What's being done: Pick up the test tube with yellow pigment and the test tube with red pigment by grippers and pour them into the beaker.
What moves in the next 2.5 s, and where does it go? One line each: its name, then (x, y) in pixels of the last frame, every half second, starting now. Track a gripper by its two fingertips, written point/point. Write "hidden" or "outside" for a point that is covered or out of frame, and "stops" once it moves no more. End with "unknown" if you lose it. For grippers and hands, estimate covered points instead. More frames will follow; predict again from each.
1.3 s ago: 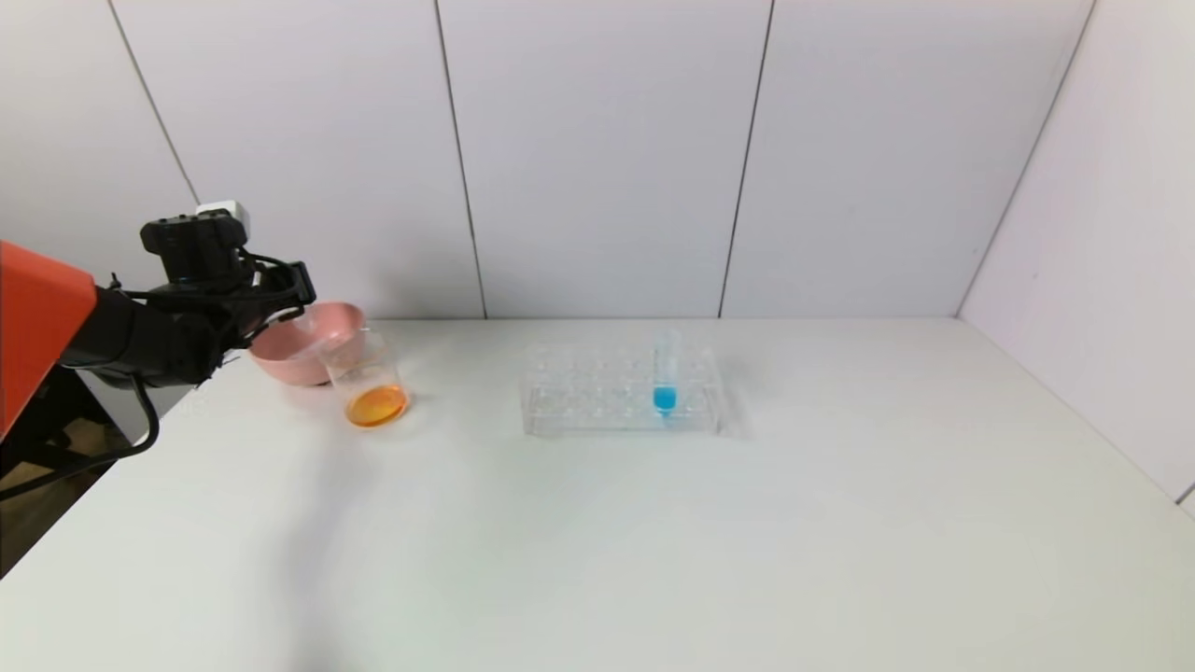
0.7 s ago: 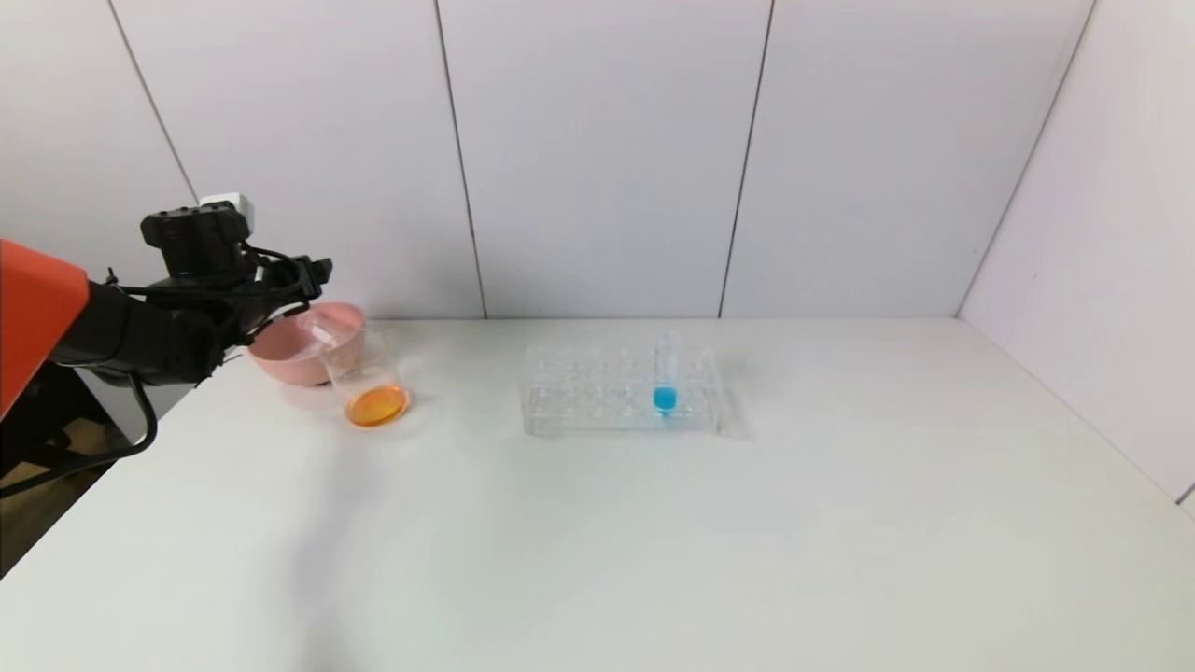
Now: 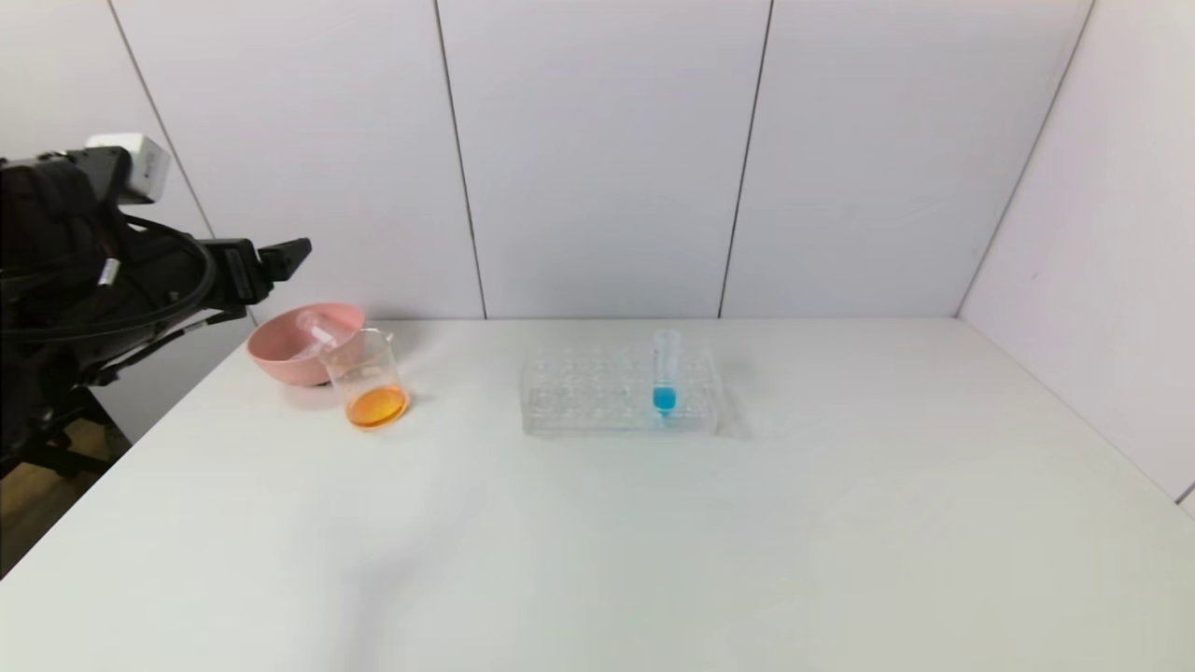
robot's left gripper: (201, 251)/(298, 246) outside/(90, 173) outside outside outside outside

